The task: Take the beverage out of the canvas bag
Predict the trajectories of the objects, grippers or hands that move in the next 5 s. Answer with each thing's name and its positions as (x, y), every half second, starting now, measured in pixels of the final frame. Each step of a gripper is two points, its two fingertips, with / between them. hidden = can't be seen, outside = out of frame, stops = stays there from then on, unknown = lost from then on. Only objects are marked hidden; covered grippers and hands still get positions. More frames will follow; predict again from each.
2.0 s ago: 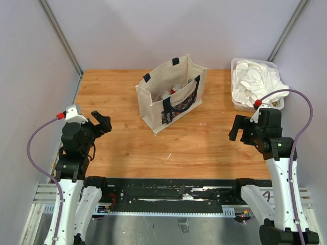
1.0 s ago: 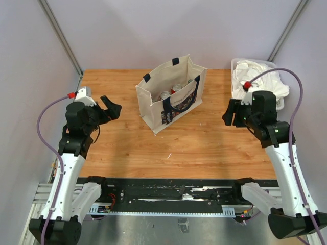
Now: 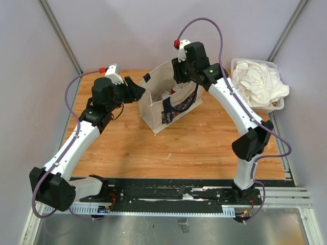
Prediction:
robot's left gripper: (137, 90)/(145, 89) (143, 95)/(156, 93) (158, 105)/(162, 105) (159, 111)/(160, 111) (161, 114)/(163, 114) (160, 117)/(165, 116) (163, 116)/(167, 116) (165, 118)/(169, 118) (161, 120)/(169, 120) (156, 119)/(160, 119) (159, 119)/(159, 119)
robot's right gripper: (174, 78)/(180, 76) (169, 103)/(173, 101) (169, 110)/(174, 107) (170, 111)/(175, 108) (178, 117)/(183, 114) (181, 124)/(185, 122) (176, 107)/(181, 105) (176, 121)/(179, 119) (173, 125)/(177, 124) (171, 125)/(174, 123) (170, 125)/(174, 123)

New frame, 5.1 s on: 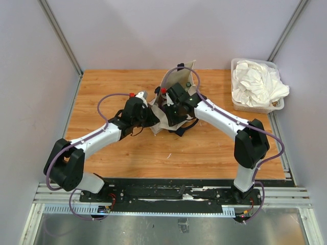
purple soda can: hidden (167, 111) (167, 111) (167, 111) (167, 111) (167, 111) hidden hidden (220, 128) (215, 128) (211, 124)
robot's right gripper: (170, 125)/(175, 123) (162, 108)/(173, 104) (162, 112)/(176, 107) (159, 112)/(171, 108) (160, 111)/(170, 108) (163, 111)/(174, 106) (172, 90)/(185, 84) (209, 113)/(224, 108) (214, 125)/(227, 123) (209, 126)/(221, 125) (203, 123)/(220, 122)

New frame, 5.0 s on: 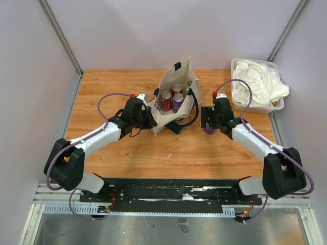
purple soda can: (177, 103) (177, 103) (177, 103) (177, 103) (177, 103) (177, 103) (177, 103) (178, 101) (199, 87) (225, 103) (236, 127)
robot's right gripper: (203, 122)/(220, 122) (207, 103)/(226, 102) (180, 81)/(193, 76) (168, 95)/(180, 90) (174, 107)/(188, 101) (172, 107)/(186, 101) (175, 104)/(181, 101) (174, 102)/(183, 98) (182, 80)/(193, 75) (227, 102)/(241, 101) (233, 126)/(246, 128)

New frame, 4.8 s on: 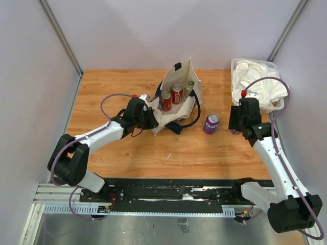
robot's right gripper: (233, 123)/(246, 124) (230, 127)/(242, 129) (229, 128)/(241, 132) (228, 122)/(247, 128) (223, 75)/(238, 76) (187, 76)/(188, 76) (180, 86)/(182, 85) (187, 90)/(197, 87) (186, 90)/(195, 87) (186, 86)/(195, 84) (188, 84)/(196, 83)

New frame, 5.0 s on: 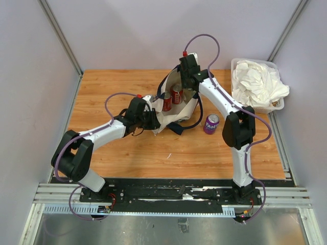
clear bottle with green cap: (189, 93) (189, 92) (189, 92) (191, 86) (202, 72) (217, 84) (225, 103) (223, 105) stops
robot's right gripper: (187, 84)/(195, 84) (189, 84)/(197, 84) (190, 84)/(194, 84) (188, 82)/(193, 82) (197, 56)/(203, 55) (222, 68)/(229, 67) (225, 93)/(230, 92) (223, 91)/(228, 91) (221, 94)/(226, 94) (217, 91)/(232, 91) (218, 79)/(234, 79)

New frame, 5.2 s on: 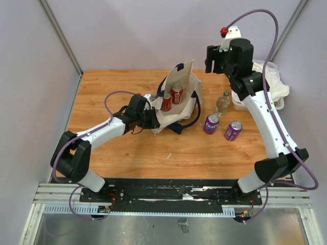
canvas bag: (178, 98) (177, 97) (175, 97) (174, 96) (173, 96) stops
robot's left gripper: (157, 125)/(160, 125) (155, 124)/(158, 124) (153, 123)/(155, 123) (151, 124)/(154, 124) (151, 124)/(154, 124) (150, 125)/(153, 124) (149, 125)/(152, 124) (149, 125)/(152, 125) (149, 126)/(152, 126) (138, 123)/(142, 123) (135, 122)/(143, 121)
robot's right gripper: (206, 62)/(221, 59) (175, 84)/(180, 82) (155, 104)/(167, 97) (149, 111)/(162, 103) (146, 112)/(158, 105) (147, 111)/(158, 106) (147, 111)/(158, 106) (149, 110)/(157, 107) (149, 111)/(160, 106) stops

